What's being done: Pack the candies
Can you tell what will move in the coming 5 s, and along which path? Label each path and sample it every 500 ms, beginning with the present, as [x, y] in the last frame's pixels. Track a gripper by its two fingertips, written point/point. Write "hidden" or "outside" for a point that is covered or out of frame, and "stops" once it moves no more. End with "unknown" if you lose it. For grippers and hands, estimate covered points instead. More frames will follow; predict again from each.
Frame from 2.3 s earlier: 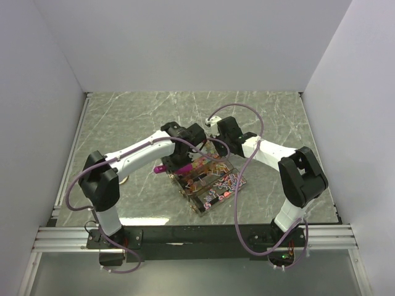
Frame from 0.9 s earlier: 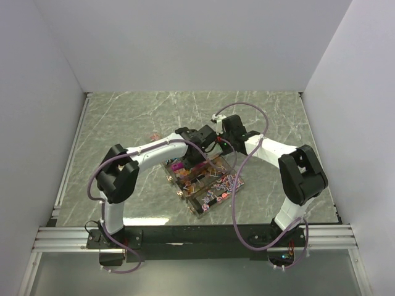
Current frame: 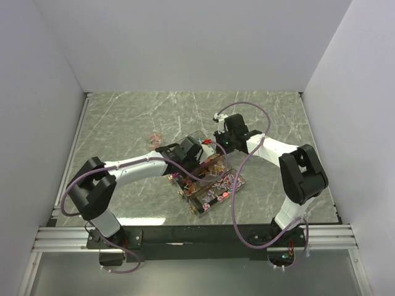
magenta scoop: [191, 168] [190, 168] [188, 167] [180, 155] [158, 149] [142, 147] [142, 147] [143, 146] [144, 147] hidden hidden
robot's left gripper: [186, 167]/[189, 171] [184, 167]/[187, 171] [180, 169]/[183, 173] [172, 160]/[175, 164] [148, 156]/[153, 158] [133, 152]/[138, 154] [130, 153]/[135, 156] [133, 153]/[137, 156] [131, 153]/[135, 156] [133, 151]/[136, 155] [133, 150]/[136, 154]
robot's right gripper: [217, 151]/[217, 151] [217, 151]/[217, 151] [216, 152]/[218, 151] [213, 146]/[227, 141] [220, 148]/[237, 144] [223, 152]/[241, 148] stops

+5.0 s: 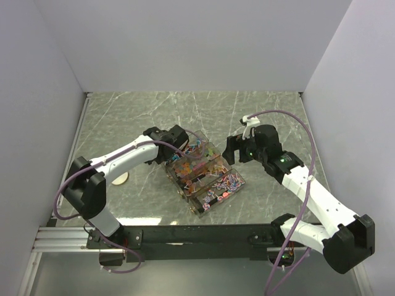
magenta scoop: hidden [150, 144] [148, 146] [139, 143] [130, 136] [120, 142] [120, 145] [119, 148] stops
clear four-compartment candy tray: [202, 173] [202, 173] [202, 173] [202, 173] [202, 173] [202, 173] [202, 173] [202, 173] [202, 172] [203, 171] [211, 148]
robot's left gripper: [134, 150]/[136, 154] [134, 149]/[136, 154] [133, 150]/[135, 154] [124, 151]/[128, 155] [124, 149]/[129, 150] [117, 151]/[122, 151] [117, 151]/[125, 150] [106, 142]/[127, 139] [109, 130]/[131, 128] stops
robot's right gripper: [223, 154]/[241, 148] [223, 156]/[241, 150] [223, 156]/[241, 150] [223, 156]/[241, 150] [223, 156]/[241, 151] [223, 159]/[241, 154] [216, 165]/[234, 161] [194, 169]/[212, 170] [189, 170]/[203, 174] [196, 169]/[201, 171] [215, 146]/[215, 146]

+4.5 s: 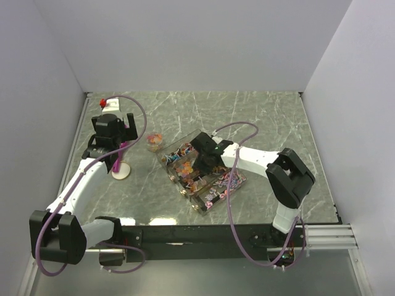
clear four-compartment candy tray: [202, 171] [210, 149] [214, 126] [214, 120] stops
small clear jar: [155, 141] [155, 141] [155, 141] [155, 141] [155, 141] [162, 149] [174, 161] [197, 175] [211, 181] stops
robot's left gripper: [110, 130]/[132, 128] [110, 130]/[133, 128] [114, 131]/[136, 130] [118, 132]/[139, 131] [144, 136]/[160, 138] [158, 140]/[166, 142] [174, 151]/[174, 151] [212, 180]/[212, 180] [208, 174]/[220, 185] [156, 155]/[173, 157] [123, 164]/[136, 160]
robot's right gripper: [196, 169]/[201, 171] [215, 146]/[215, 146] [216, 121]/[216, 121] [206, 110]/[217, 110] [218, 118]/[234, 118] [231, 150]/[247, 150] [234, 151]/[250, 151] [241, 153]/[258, 153] [244, 157]/[261, 158] [242, 158]/[259, 158] [241, 159]/[258, 159]

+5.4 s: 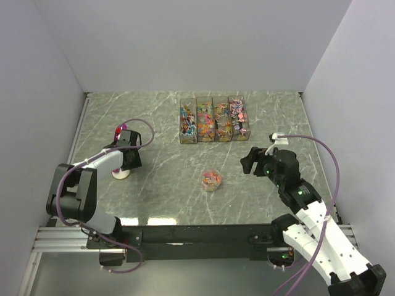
round gold lid: [121, 171] [139, 169] [154, 161] [168, 151] [184, 146] [191, 144] [193, 144] [194, 144] [194, 146] [207, 160] [215, 177]
robot's left gripper: [130, 168]/[137, 166] [144, 167]/[145, 167] [159, 155]/[159, 155] [171, 146]/[171, 146] [183, 142]/[183, 142] [190, 138]/[190, 138] [193, 138]/[193, 138] [193, 139]/[193, 139] [190, 143]/[192, 139] [150, 135]/[168, 131] [119, 150]/[142, 146]
robot's right gripper: [242, 159]/[258, 159] [243, 159]/[259, 159] [240, 161]/[256, 161] [225, 158]/[241, 156] [204, 148]/[213, 145] [192, 141]/[198, 137] [191, 145]/[194, 139] [191, 146]/[193, 140] [192, 149]/[195, 143] [198, 161]/[211, 155] [208, 180]/[224, 171]

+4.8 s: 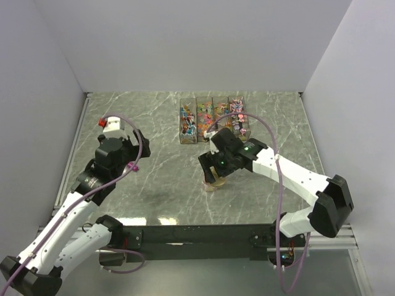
robot's left gripper: [125, 143]/[147, 140] [115, 148]/[138, 145] [112, 148]/[135, 144] [112, 147]/[135, 144] [112, 147]/[136, 144] [112, 147]/[136, 144] [113, 147]/[136, 144] [113, 147]/[137, 144] [115, 147]/[138, 144] [119, 148]/[142, 146] [135, 150]/[155, 150]
robot's right gripper: [207, 180]/[224, 171] [205, 182]/[221, 172] [202, 177]/[218, 166] [203, 180]/[219, 169] [205, 183]/[221, 172] [205, 184]/[221, 173] [205, 182]/[220, 172] [204, 182]/[219, 169] [205, 183]/[220, 170] [207, 187]/[222, 174] [205, 188]/[219, 176]

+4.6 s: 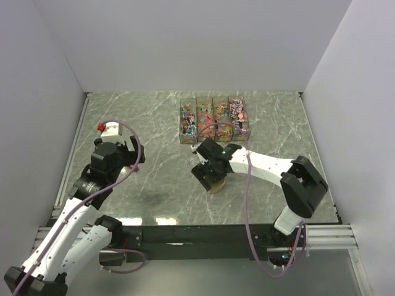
small clear jar: [215, 183] [213, 184] [210, 185] [208, 185] [209, 185] [209, 184] [206, 181] [205, 181] [204, 181] [199, 173] [200, 166]
round gold lid: [215, 181] [213, 181] [210, 182] [208, 182] [209, 182] [209, 180] [206, 178] [205, 178] [204, 177] [199, 169] [200, 162]
robot's left gripper: [119, 148]/[142, 146] [140, 153]/[159, 152] [165, 173]/[179, 170] [171, 179]/[184, 176] [192, 181]/[201, 180] [202, 176]/[203, 176] [193, 161]/[199, 160] [167, 158]/[185, 160] [149, 153]/[167, 152] [159, 163]/[176, 166] [174, 169]/[190, 179]
robot's right gripper: [207, 187]/[222, 175] [204, 188]/[218, 176] [196, 183]/[210, 171] [199, 167]/[216, 160] [216, 172]/[231, 171] [212, 186]/[220, 187] [209, 178]/[216, 179] [212, 179]/[223, 177] [197, 193]/[207, 192] [194, 180]/[203, 181] [205, 166]/[215, 166]

